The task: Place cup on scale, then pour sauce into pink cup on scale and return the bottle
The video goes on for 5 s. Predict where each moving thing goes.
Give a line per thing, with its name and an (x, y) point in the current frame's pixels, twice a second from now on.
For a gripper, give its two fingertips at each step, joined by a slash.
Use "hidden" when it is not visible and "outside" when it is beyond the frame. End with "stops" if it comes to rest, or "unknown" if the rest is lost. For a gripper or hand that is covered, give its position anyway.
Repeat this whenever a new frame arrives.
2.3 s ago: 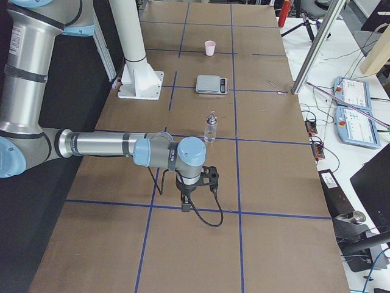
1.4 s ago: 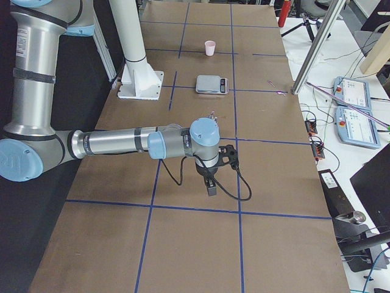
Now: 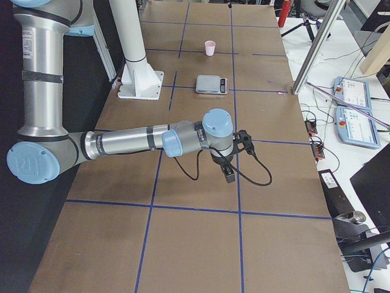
pink cup: (210, 48) (210, 48) (210, 48) (210, 49) (210, 49) (211, 50) (214, 54) (213, 67) (212, 74) stops
robot's left gripper: (236, 2)/(231, 7) (223, 23)/(221, 28) (216, 34)/(216, 37) (213, 36)/(213, 39) (211, 39)/(211, 40) (212, 41)/(212, 41) (216, 48)/(216, 48) (214, 62)/(214, 63) (212, 68)/(212, 68) (211, 68)/(211, 69) (211, 54)/(210, 61)
robot's right gripper: (221, 160)/(229, 179) (219, 163)/(227, 183) (218, 164)/(226, 183) (219, 164)/(227, 183) (218, 164)/(226, 184) stops

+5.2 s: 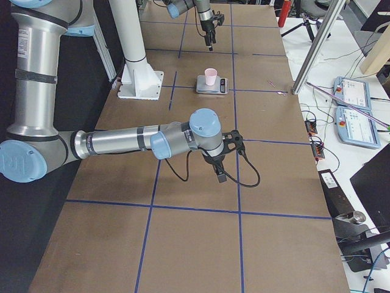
robot's left gripper: (216, 41)/(212, 49) (233, 7)/(227, 15) outside outside outside stops
robot's right gripper: (215, 159)/(222, 178) (212, 131)/(214, 150) (203, 104)/(202, 120) (192, 97)/(190, 111) (191, 107)/(190, 120) (196, 125)/(195, 139) (199, 126)/(200, 139) (205, 123)/(206, 136) (209, 120)/(211, 133) stops

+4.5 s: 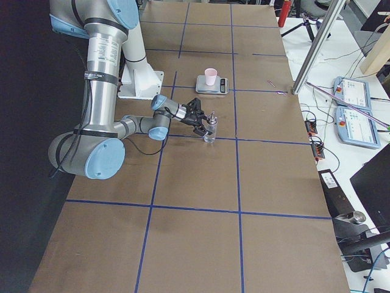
clear glass sauce bottle: (211, 129) (211, 129) (212, 128) (217, 124) (221, 119) (222, 110) (221, 97) (221, 85) (222, 80) (223, 75) (224, 73)
robot's right gripper: (210, 121)/(212, 134) (212, 121)/(213, 134) (215, 122)/(216, 131) (218, 115)/(220, 123) (222, 112)/(226, 118) (226, 108)/(231, 112) (223, 89)/(227, 86) (220, 82)/(223, 74) (222, 79)/(224, 69) (223, 77)/(225, 66) (223, 76)/(225, 65)

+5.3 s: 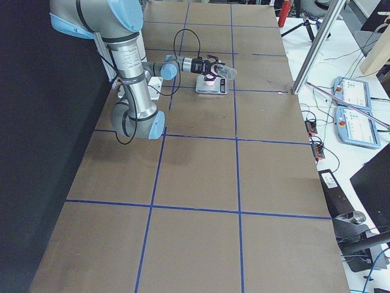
clear glass sauce bottle: (224, 71) (224, 71) (224, 72) (224, 72) (224, 73) (223, 73) (223, 75) (225, 83) (221, 97) (217, 110) (215, 116)
robot's right gripper: (224, 76)/(225, 65) (224, 76)/(226, 65) (224, 76)/(226, 65) (223, 77)/(225, 66) (222, 78)/(225, 68) (219, 76)/(223, 70) (222, 69)/(226, 67) (225, 77)/(228, 78) (223, 91)/(226, 96) (219, 104)/(221, 111) (218, 112)/(219, 121)

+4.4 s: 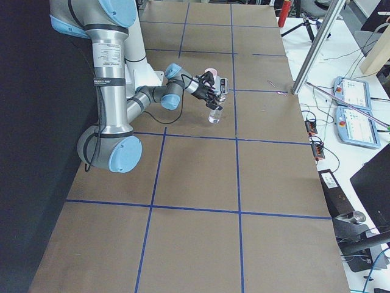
clear glass sauce bottle: (217, 108) (216, 115) (214, 121) (213, 123) stops
robot's right gripper: (220, 101)/(222, 109) (218, 111)/(219, 119) (217, 114)/(218, 123) (215, 117)/(217, 125) (216, 118)/(217, 126) (214, 115)/(216, 127) (208, 117)/(210, 129) (199, 125)/(202, 137) (195, 139)/(200, 152) (205, 162)/(212, 177) (214, 175)/(220, 195)

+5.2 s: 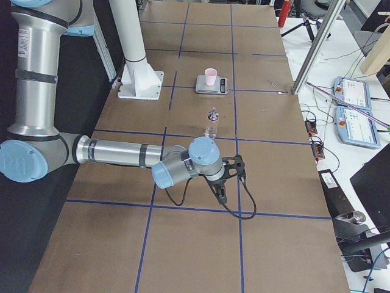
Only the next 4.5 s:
robot's right gripper: (220, 177)/(224, 198) (214, 187)/(217, 209) (199, 197)/(200, 219) stops

